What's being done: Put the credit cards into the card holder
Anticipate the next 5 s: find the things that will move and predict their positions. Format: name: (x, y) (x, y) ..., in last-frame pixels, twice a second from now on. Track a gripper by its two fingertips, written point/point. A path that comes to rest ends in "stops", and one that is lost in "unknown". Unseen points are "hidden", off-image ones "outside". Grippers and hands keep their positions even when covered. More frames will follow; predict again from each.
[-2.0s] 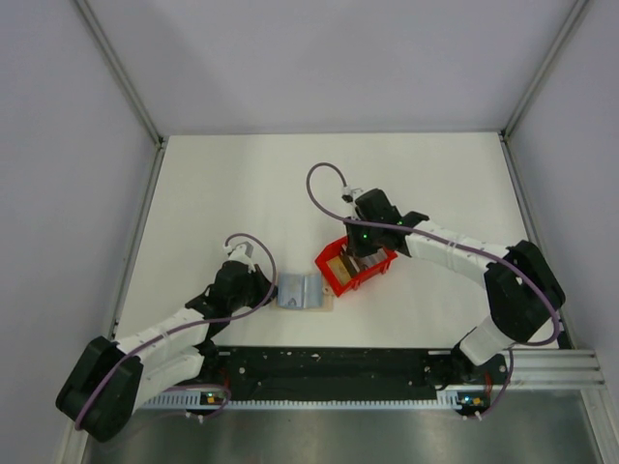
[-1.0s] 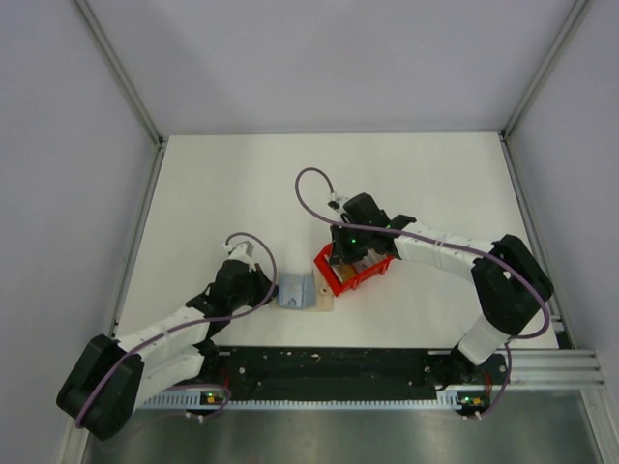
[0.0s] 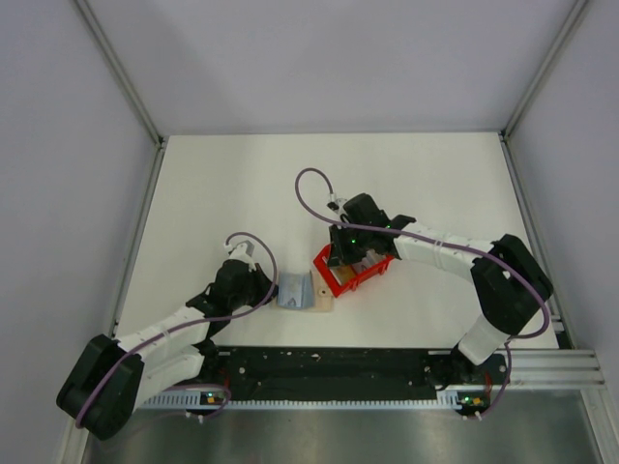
gold credit card: (344, 270) (344, 270) (344, 270) (343, 269) (343, 267) (345, 268) (345, 264) (345, 258) (321, 267) (307, 271) (310, 272)
robot's right gripper: (327, 266)/(329, 266) (327, 267)/(328, 266) (327, 266)/(327, 266) (326, 265)/(327, 265) (333, 258)/(334, 258) (336, 265)/(337, 264) (337, 269)/(337, 269) (339, 249)/(339, 249) (330, 244)/(330, 244) (310, 263)/(310, 263) (303, 277)/(303, 277)

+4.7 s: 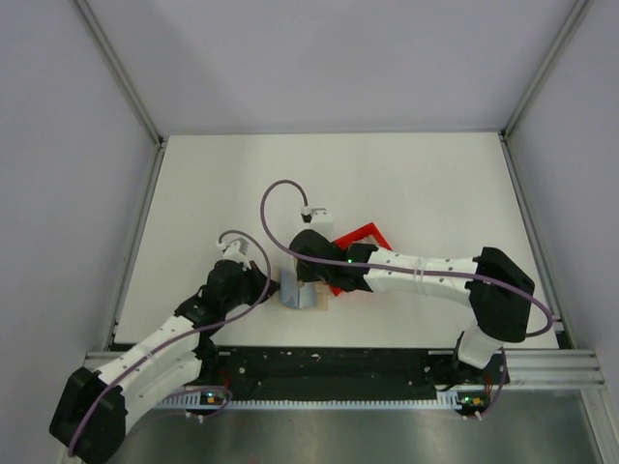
red plastic bin: (356, 259) (356, 259) (381, 252) (387, 250) stops
gold credit card: (302, 273) (318, 272) (349, 267) (317, 268) (292, 277) stops
robot's left gripper: (278, 285)/(278, 285) (271, 297)/(271, 297) (273, 296)/(273, 296) (281, 288)/(281, 288) stops
robot's right gripper: (298, 268)/(298, 268) (318, 274)/(318, 274) (348, 263)/(348, 263) (310, 268)/(310, 268) (291, 276)/(291, 276) (287, 277)/(287, 277) (289, 275)/(289, 275) (282, 274)/(282, 274) (288, 273)/(288, 273) stops

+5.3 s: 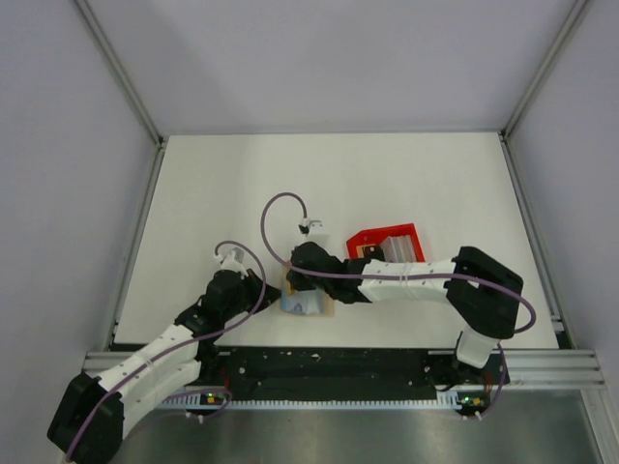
gold credit card: (289, 279) (289, 281) (289, 283) (286, 286) (283, 289) (280, 292) (282, 291) (284, 291) (286, 292) (294, 291) (310, 289)
robot's right gripper: (288, 276)/(288, 276) (289, 277)/(289, 277) (288, 282)/(288, 282) (286, 288)/(286, 288) (284, 289)/(285, 289) (292, 287)/(292, 287) (299, 281)/(299, 281) (288, 282)/(288, 282) (288, 287)/(288, 287) (298, 283)/(299, 283) (326, 289)/(326, 289)

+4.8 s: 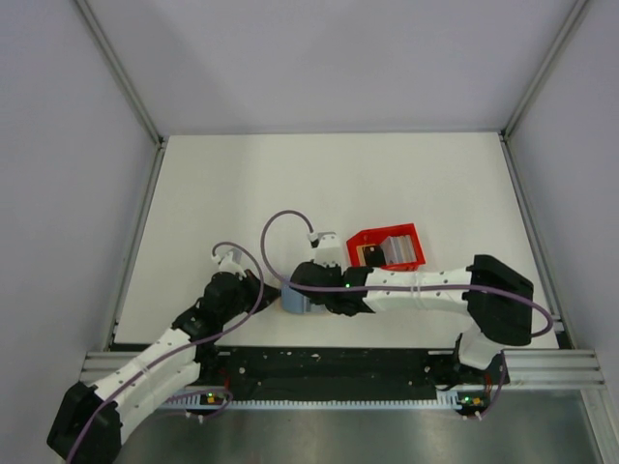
robot's right gripper: (317, 286)/(317, 286) (313, 283)/(314, 283) (308, 289)/(308, 289) (310, 292)/(310, 292) (309, 291)/(309, 291) (304, 292)/(304, 292) (307, 289)/(307, 289) (306, 287)/(306, 287) (298, 293)/(298, 293) (300, 290)/(312, 292) (298, 291)/(310, 292)

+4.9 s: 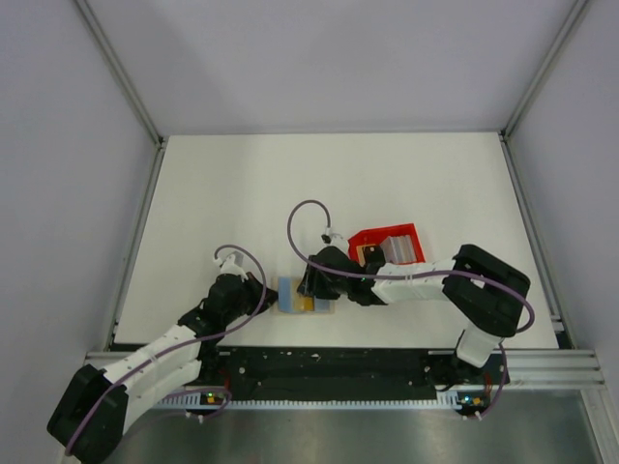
gold credit card: (303, 295) (298, 295) (295, 295) (293, 295) (291, 295) stops
robot's right gripper: (299, 290)/(311, 291) (293, 295)/(304, 295) (288, 293)/(297, 293) (295, 291)/(305, 292) (290, 294)/(300, 294) (288, 295)/(295, 295) (295, 289)/(307, 288) (315, 264)/(336, 263) (356, 239)/(379, 243) (366, 246)/(387, 248) (367, 253)/(388, 254)

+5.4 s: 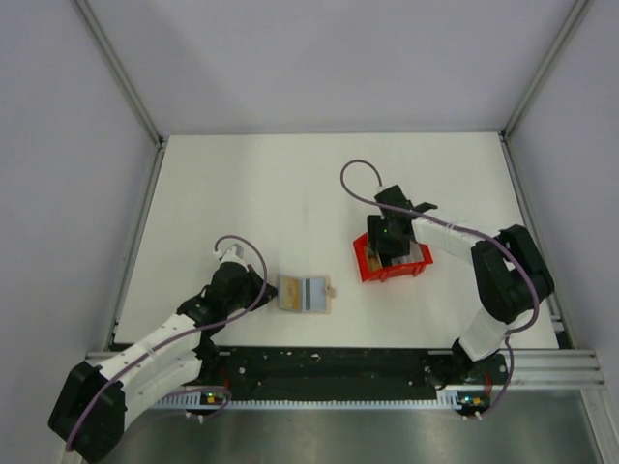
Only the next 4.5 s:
red plastic bin: (392, 254) (384, 258) (378, 261) (374, 264) (373, 266) (372, 267) (372, 267) (372, 267) (372, 267) (378, 268)
black credit card: (384, 256) (378, 259) (373, 262) (368, 265) (367, 267) (367, 268) (367, 268) (362, 270) (360, 272) (364, 274)
robot's right gripper: (370, 255)/(389, 255) (371, 255)/(377, 255) (364, 261)/(370, 261) (356, 266)/(365, 265) (353, 270)/(366, 269) (352, 265)/(368, 264) (356, 267)/(367, 266) (353, 275)/(360, 274) (352, 266)/(367, 264) (355, 273)/(372, 270)

